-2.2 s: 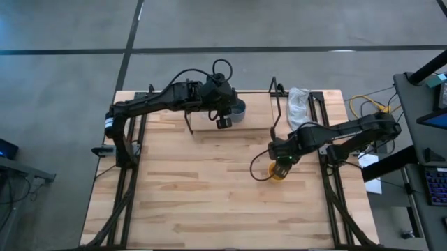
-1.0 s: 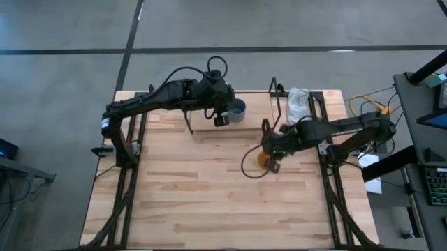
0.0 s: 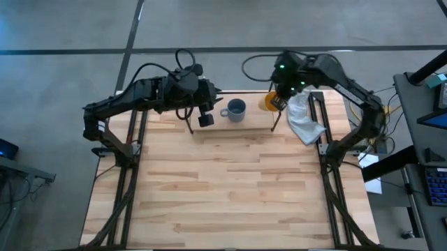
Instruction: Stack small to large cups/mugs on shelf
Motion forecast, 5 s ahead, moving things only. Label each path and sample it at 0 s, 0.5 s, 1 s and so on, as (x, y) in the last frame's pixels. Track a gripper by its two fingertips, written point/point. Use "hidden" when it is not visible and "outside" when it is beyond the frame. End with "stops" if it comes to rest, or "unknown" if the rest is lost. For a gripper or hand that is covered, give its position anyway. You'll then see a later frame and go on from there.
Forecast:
yellow cup: (269, 102) (263, 106) (260, 105) stops
robot's left gripper: (220, 89)/(222, 95) (223, 98)/(225, 103) (223, 103)/(225, 108) (224, 107)/(226, 113) (224, 108)/(226, 114) (224, 109)/(226, 114) (224, 109)/(226, 115) (224, 109)/(226, 115) (224, 110)/(225, 116) (215, 105)/(217, 110) (189, 100)/(192, 105)
robot's right gripper: (277, 96)/(277, 96) (267, 101)/(267, 101) (265, 100)/(265, 100) (263, 103)/(263, 103) (261, 101)/(261, 101) (262, 101)/(262, 101) (260, 101)/(261, 100) (259, 99)/(260, 98) (261, 97)/(262, 96) (270, 96)/(271, 95) (286, 102)/(287, 101)

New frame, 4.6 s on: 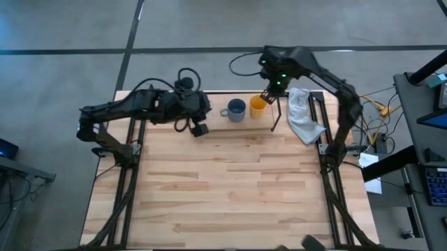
robot's left gripper: (210, 101)/(212, 107) (183, 102)/(186, 107) (175, 122)/(177, 126) (173, 128)/(173, 132) (158, 126)/(158, 130) (168, 133)/(168, 136) (175, 137)/(175, 140) stops
robot's right gripper: (272, 94)/(274, 92) (289, 109)/(290, 107) (282, 138)/(282, 136) (281, 144)/(280, 142) (287, 143)/(286, 142) (285, 144)/(285, 142) (284, 143)/(284, 141) (283, 145)/(282, 143) stops

